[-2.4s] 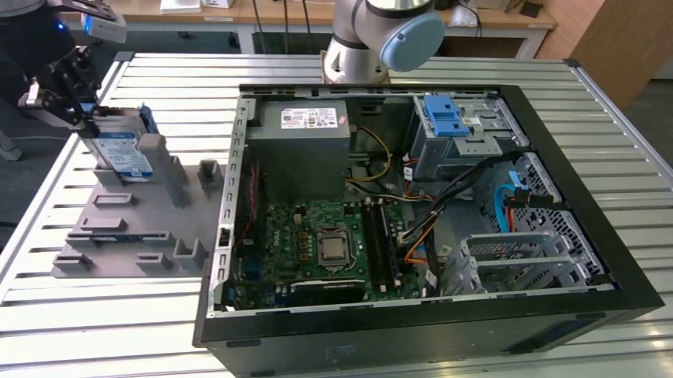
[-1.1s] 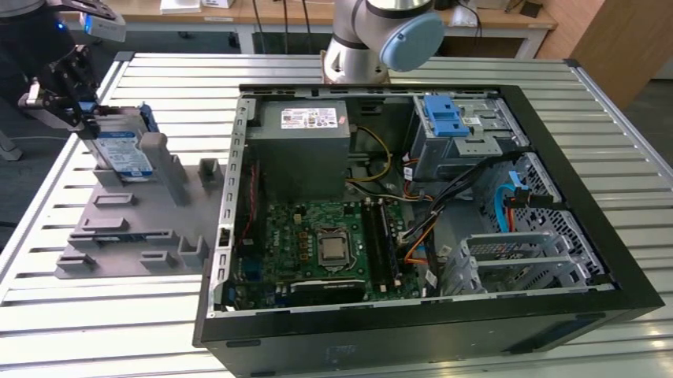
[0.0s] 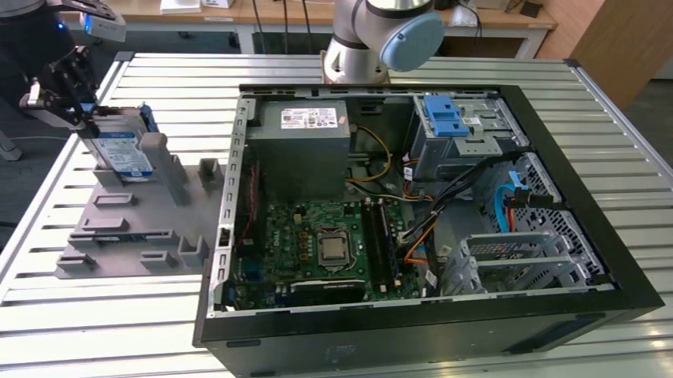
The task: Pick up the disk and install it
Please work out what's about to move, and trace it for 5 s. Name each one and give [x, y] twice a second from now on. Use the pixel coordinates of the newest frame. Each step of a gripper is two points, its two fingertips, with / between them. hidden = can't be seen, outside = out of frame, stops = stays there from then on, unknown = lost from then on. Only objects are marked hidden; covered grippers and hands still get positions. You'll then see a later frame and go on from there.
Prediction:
hard disk in blue caddy: [122, 144] [122, 144] [122, 144] [121, 143] [121, 141] [120, 140] [119, 138] [118, 137] [117, 135] stops
gripper: [100, 126]/[93, 139] [100, 126]/[93, 139] [99, 125]/[93, 138] [98, 124]/[92, 136] [97, 122]/[91, 135] [97, 122]/[90, 134] [97, 122]/[90, 135] [97, 121]/[90, 134] [95, 119]/[88, 131] [94, 116]/[86, 128] [92, 113]/[85, 126]

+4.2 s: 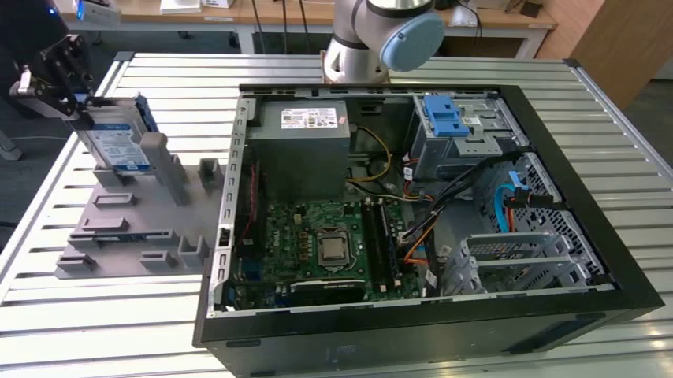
hard disk in blue caddy: [117, 134] [115, 132] [114, 130] [113, 128] [112, 126] [111, 125] [110, 124] [109, 123] stops
gripper: [95, 118]/[88, 130] [93, 115]/[86, 127] [91, 112]/[84, 125] [90, 110]/[83, 123] [89, 109]/[82, 121] [88, 107]/[81, 120] [88, 106]/[80, 119] [87, 105]/[79, 117] stops

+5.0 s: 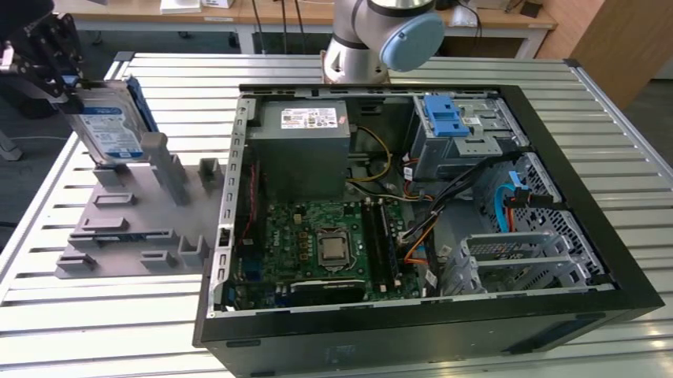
hard disk in blue caddy: [107, 120] [107, 119] [107, 118] [106, 118] [106, 117] [105, 115] [104, 113] [103, 112] [102, 110] stops
gripper: [85, 102]/[77, 114] [84, 101]/[77, 113] [84, 100]/[76, 113] [83, 99]/[75, 112] [83, 98]/[75, 111] [82, 97]/[74, 109] [80, 95]/[73, 107] [79, 93]/[71, 105] [78, 91]/[70, 103] stops

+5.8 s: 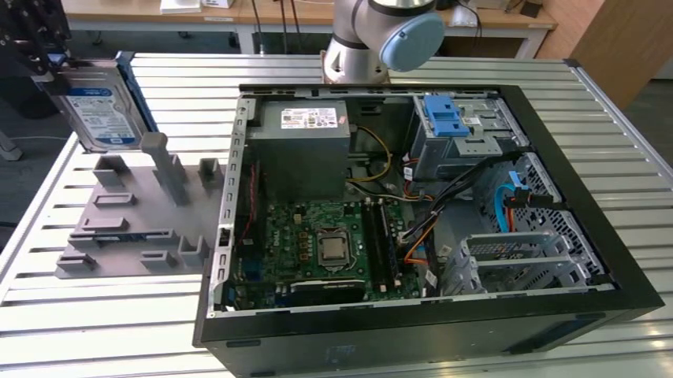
hard disk in blue caddy: [99, 104] [98, 102] [96, 99] [95, 97] [94, 95] [93, 93] [91, 91] [90, 88] [89, 86] stops
gripper: [73, 83]/[64, 95] [71, 81]/[63, 93] [70, 79]/[62, 91] [69, 76]/[60, 89] [67, 74]/[59, 87] [66, 72]/[57, 84] [64, 69]/[55, 82] [63, 67]/[54, 79] [61, 65]/[52, 77] stops

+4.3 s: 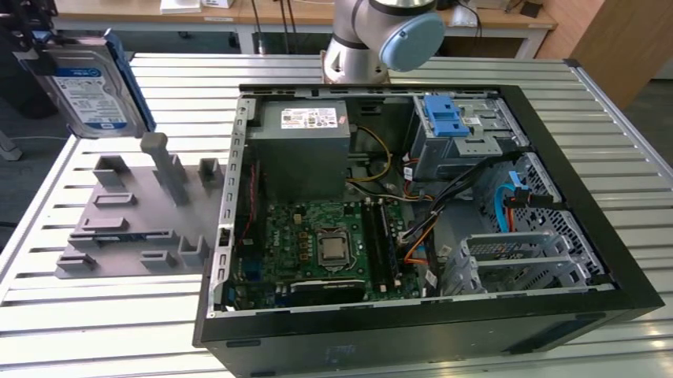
hard disk in blue caddy: [88, 85] [87, 83] [86, 82] [87, 81] [86, 80] [85, 78] [82, 74] [80, 70] [78, 66] [76, 62] [73, 58]
gripper: [60, 63]/[51, 76] [59, 61]/[49, 73] [59, 60]/[50, 72] [59, 59]/[50, 72] [59, 59]/[50, 72] [58, 57]/[49, 69] [55, 52]/[45, 64] [51, 47]/[42, 59] [49, 42]/[39, 54] [46, 37]/[35, 50] [43, 33]/[33, 45]

